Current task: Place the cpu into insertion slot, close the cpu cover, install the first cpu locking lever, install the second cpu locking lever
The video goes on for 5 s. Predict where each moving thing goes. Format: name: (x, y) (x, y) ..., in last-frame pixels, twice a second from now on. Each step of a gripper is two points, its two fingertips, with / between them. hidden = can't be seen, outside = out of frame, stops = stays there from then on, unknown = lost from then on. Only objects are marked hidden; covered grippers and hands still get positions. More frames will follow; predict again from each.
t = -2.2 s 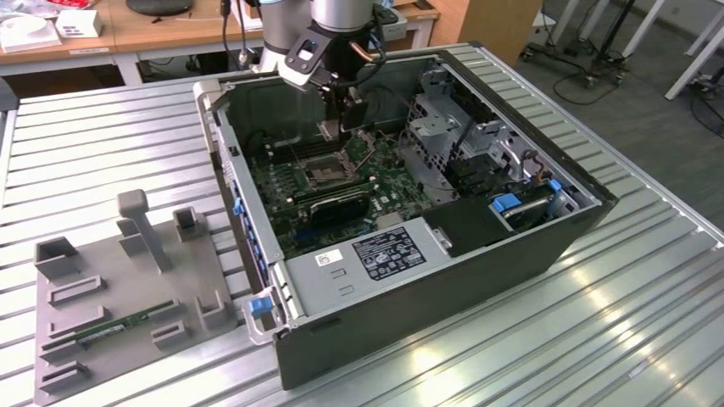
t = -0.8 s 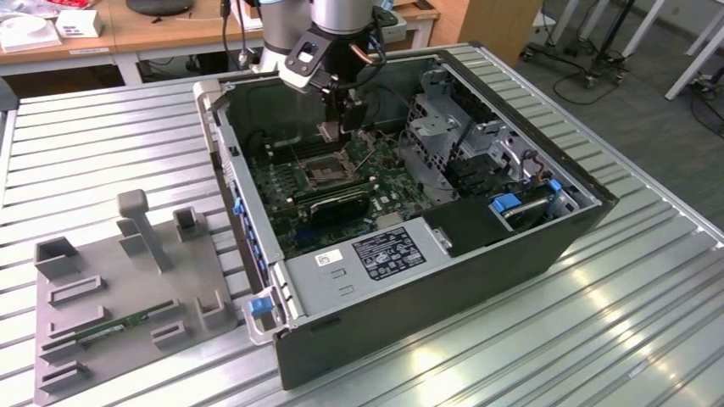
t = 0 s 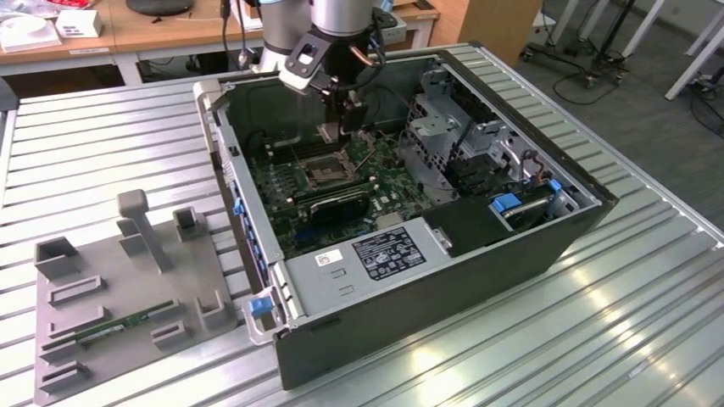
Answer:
square silver CPU: (334, 132) (334, 135) (334, 138) (333, 139) (333, 141) (333, 143) stops
gripper: (345, 149)/(334, 131) (345, 151)/(334, 133) (344, 154)/(334, 136) (344, 157)/(334, 139) (344, 158)/(334, 141) stops

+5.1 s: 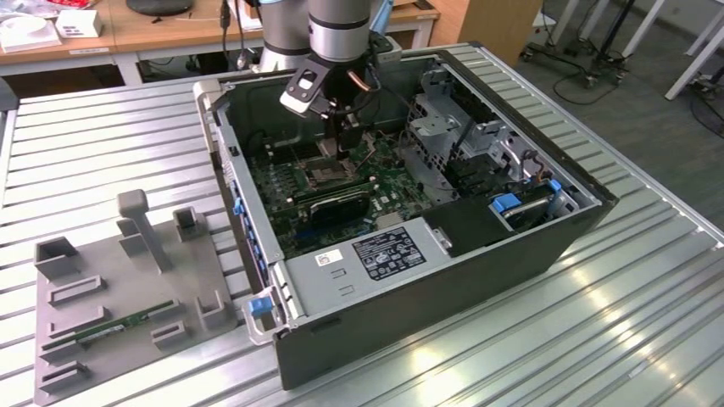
square silver CPU: (333, 148) (333, 149) (333, 151) (333, 153) (333, 154) (333, 154) (333, 155) (333, 157) (330, 160) stops
gripper: (344, 163)/(334, 145) (344, 163)/(334, 146) (343, 166)/(333, 148) (343, 168)/(333, 151) (343, 169)/(333, 152) (343, 169)/(333, 152) (343, 170)/(333, 153) (342, 173)/(333, 155) (340, 175)/(331, 157) stops

